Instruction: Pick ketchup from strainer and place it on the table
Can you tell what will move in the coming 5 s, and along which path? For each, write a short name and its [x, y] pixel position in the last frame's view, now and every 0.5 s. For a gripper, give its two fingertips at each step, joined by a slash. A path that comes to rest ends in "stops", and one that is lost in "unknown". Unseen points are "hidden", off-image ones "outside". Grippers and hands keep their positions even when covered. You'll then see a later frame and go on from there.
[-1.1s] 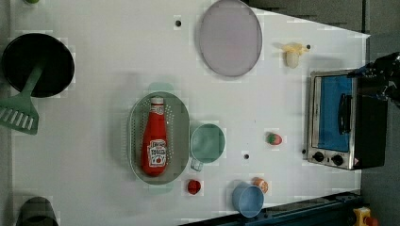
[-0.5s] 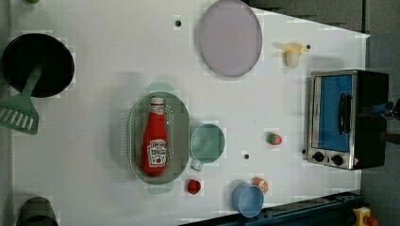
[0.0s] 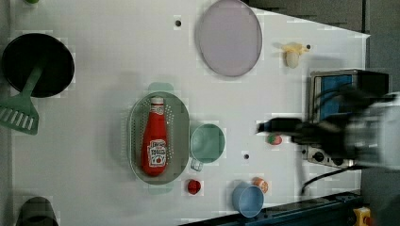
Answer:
red ketchup bottle: [154, 139] [154, 139] [154, 139] [154, 139] [155, 139] [157, 139] [159, 140] [178, 133] [227, 91] [289, 64] [313, 75]
black robot gripper: [258, 128]/[291, 138] [192, 154]/[220, 160] [158, 155]/[183, 160] [145, 152]/[169, 155] [141, 154]/[165, 156] [144, 151]/[167, 154] [146, 149]/[170, 152] [161, 144]/[189, 149] [208, 99]/[238, 111] [273, 68]/[299, 81] [301, 78]/[324, 88]

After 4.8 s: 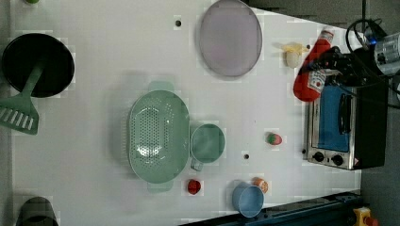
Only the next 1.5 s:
red ketchup bottle: [313, 67] [313, 85] [287, 95] [273, 100]
black robot gripper: [300, 70]/[324, 81] [300, 89]/[323, 98] [276, 98]/[297, 106] [263, 103]/[282, 110]

